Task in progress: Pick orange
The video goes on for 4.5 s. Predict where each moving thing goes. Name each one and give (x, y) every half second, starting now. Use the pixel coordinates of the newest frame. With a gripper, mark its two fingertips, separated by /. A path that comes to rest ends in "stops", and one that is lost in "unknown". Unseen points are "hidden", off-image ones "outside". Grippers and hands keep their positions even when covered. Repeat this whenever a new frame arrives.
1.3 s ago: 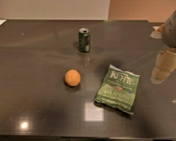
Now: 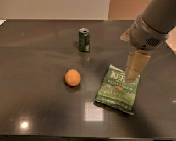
robot gripper: (129, 81)/(122, 38) (114, 84)/(106, 44) (102, 88)/(93, 50) (93, 90)/(85, 54) (87, 93)/(78, 58) (83, 95)/(74, 61) (79, 97)/(71, 63) (74, 90)/(69, 70) (72, 87)/(69, 71) (71, 84)/(67, 68)

